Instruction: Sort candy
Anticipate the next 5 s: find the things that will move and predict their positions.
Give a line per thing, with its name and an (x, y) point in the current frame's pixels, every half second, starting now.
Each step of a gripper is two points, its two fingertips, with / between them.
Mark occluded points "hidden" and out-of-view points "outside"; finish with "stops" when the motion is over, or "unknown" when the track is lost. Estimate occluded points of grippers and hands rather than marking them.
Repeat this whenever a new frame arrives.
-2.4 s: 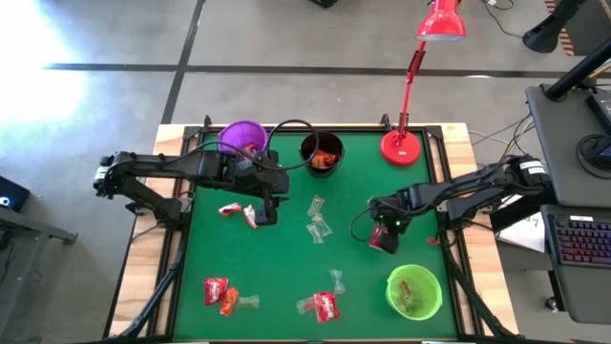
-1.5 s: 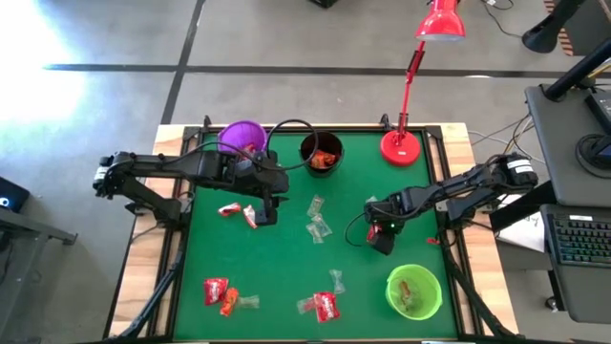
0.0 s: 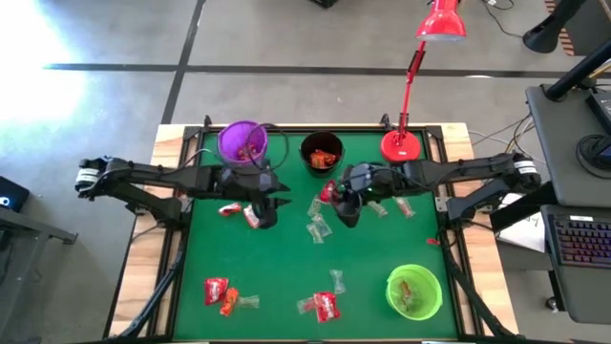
red candy packet: (330, 192) (318, 189) (308, 187) (308, 186) (308, 185) (308, 185) (298, 179) (282, 169) hidden hidden hidden
robot's left gripper: (291, 191)/(292, 201) (297, 186)/(299, 193) (299, 190)/(301, 197) (299, 188)/(302, 196) (307, 179)/(310, 185) (310, 184)/(310, 185) (307, 185)/(307, 186) (284, 170)/(284, 171) (267, 154)/(267, 154) (249, 135)/(249, 135) (243, 134)/(244, 135)
robot's right gripper: (334, 198)/(334, 198) (313, 189)/(313, 189) (312, 189)/(312, 189) (312, 189)/(312, 188) (311, 190)/(311, 190) (312, 191)/(312, 191) (310, 195)/(313, 188) (318, 193)/(322, 185) (322, 168)/(326, 162) (328, 150)/(332, 143) (331, 144)/(335, 137)

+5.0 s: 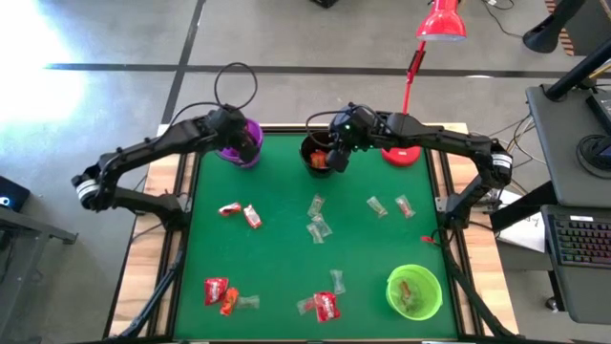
clear wrapped candy: (322, 225) (322, 225) (322, 225) (322, 225) (322, 225) (322, 225) (322, 225) (323, 230) (325, 241) (365, 253) hidden
robot's left gripper: (243, 134)/(244, 135) (238, 130)/(244, 135) (244, 140)/(249, 147) (229, 150)/(233, 157) (224, 151)/(227, 159) stops
robot's right gripper: (331, 144)/(335, 137) (336, 148)/(340, 141) (333, 168)/(337, 162) (324, 199)/(328, 191) (319, 217)/(326, 210) (318, 228)/(324, 221) (320, 226)/(324, 223) (321, 225)/(321, 224) (335, 237)/(336, 237) (372, 267)/(372, 267) (400, 295)/(401, 295)

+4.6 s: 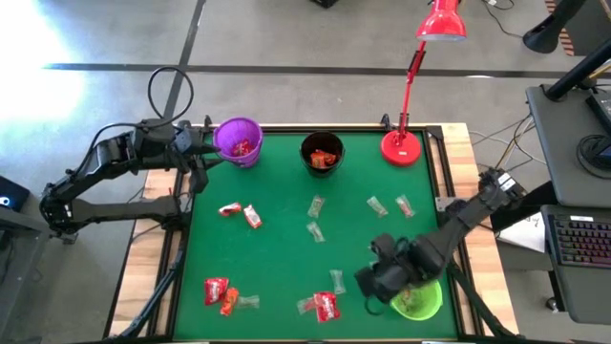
robot's left gripper: (222, 151)/(224, 159) (221, 151)/(224, 160) (223, 155)/(225, 164) (222, 163)/(223, 172) (218, 189)/(217, 196) (232, 209)/(231, 217) (243, 247)/(242, 255) (244, 264)/(245, 272) (249, 293)/(250, 302) (251, 298)/(251, 307) (255, 304)/(255, 304)
robot's right gripper: (378, 275)/(378, 275) (404, 293)/(404, 293) (413, 292)/(414, 292) (413, 289)/(419, 288) (408, 287)/(418, 285) (390, 268)/(398, 266) (392, 264)/(400, 261) (392, 265)/(400, 260) (392, 266)/(400, 259) (393, 269)/(400, 262) (393, 272)/(400, 265)

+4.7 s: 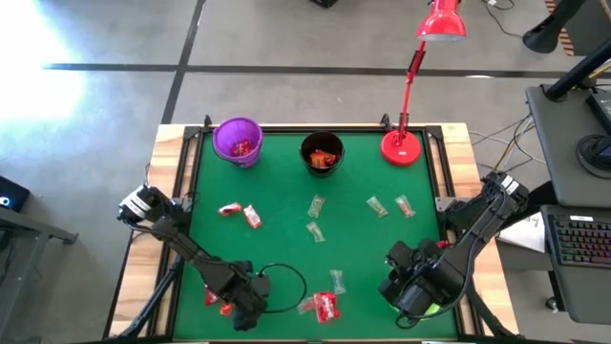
clear wrapped candy: hidden hidden hidden hidden (271, 218) (281, 213) (292, 208) (297, 206) stops
robot's left gripper: (252, 297)/(252, 304) (258, 306)/(258, 306) (269, 272)/(269, 272) (271, 234)/(271, 234) (275, 217)/(275, 217) (282, 204)/(282, 204) (294, 205)/(294, 205) (299, 203)/(299, 203) stops
robot's right gripper: (393, 272)/(400, 264) (393, 271)/(400, 264) (378, 270)/(382, 261) (354, 252)/(358, 244) (319, 229)/(323, 221) (302, 218)/(305, 212) (294, 210)/(297, 204) (291, 215)/(294, 209) (291, 214)/(294, 208) (290, 215)/(294, 207) (289, 209)/(291, 206)

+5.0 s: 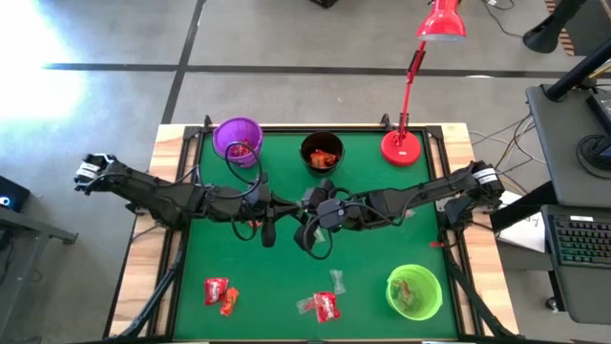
clear wrapped candy: (299, 207) (295, 210) (313, 222) (352, 247) (390, 280) (395, 281) (400, 283) (405, 284) (406, 285) hidden hidden
robot's left gripper: (299, 207)/(299, 207) (296, 204)/(296, 204) (279, 191)/(280, 197) (276, 191)/(278, 199) (277, 191)/(279, 199) (277, 191)/(279, 199) (277, 191)/(279, 199) (277, 191)/(279, 199) (277, 192)/(278, 199) (274, 192)/(276, 200) (256, 192)/(258, 199)
robot's right gripper: (289, 209)/(291, 206) (290, 209)/(290, 209) (311, 224)/(311, 224) (351, 251)/(351, 250) (385, 287)/(385, 287) (412, 284)/(412, 284) (420, 284)/(420, 284) (415, 287)/(415, 287) (411, 289)/(419, 286) (396, 289)/(404, 286) (372, 266)/(380, 261)

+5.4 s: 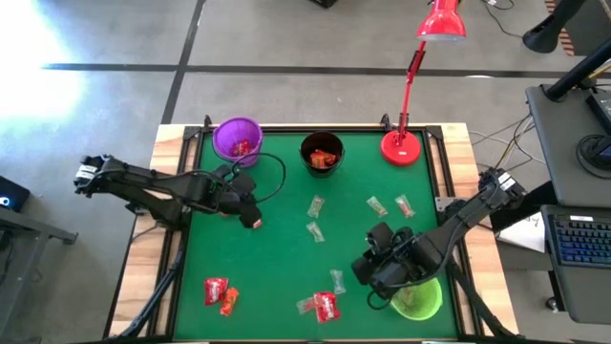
orange and white wrapped candy: (252, 216) (252, 216) (252, 216) (252, 216) (253, 217) (254, 215) hidden hidden hidden (322, 141) (319, 146)
robot's left gripper: (249, 188)/(253, 193) (237, 185)/(244, 188) (245, 208)/(253, 208) (250, 219)/(258, 218) (249, 218)/(255, 219) (257, 215)/(258, 215) (279, 187)/(279, 187) (299, 159)/(299, 159) (307, 147)/(307, 148) (318, 145)/(319, 145) (311, 141)/(312, 146)
robot's right gripper: (365, 254)/(372, 249) (359, 235)/(365, 228) (357, 225)/(360, 216) (357, 225)/(360, 216) (358, 228)/(360, 218) (355, 228)/(358, 219) (352, 227)/(358, 220) (351, 226)/(359, 221) (351, 221)/(358, 215) (350, 211)/(357, 206) (355, 207)/(362, 201)

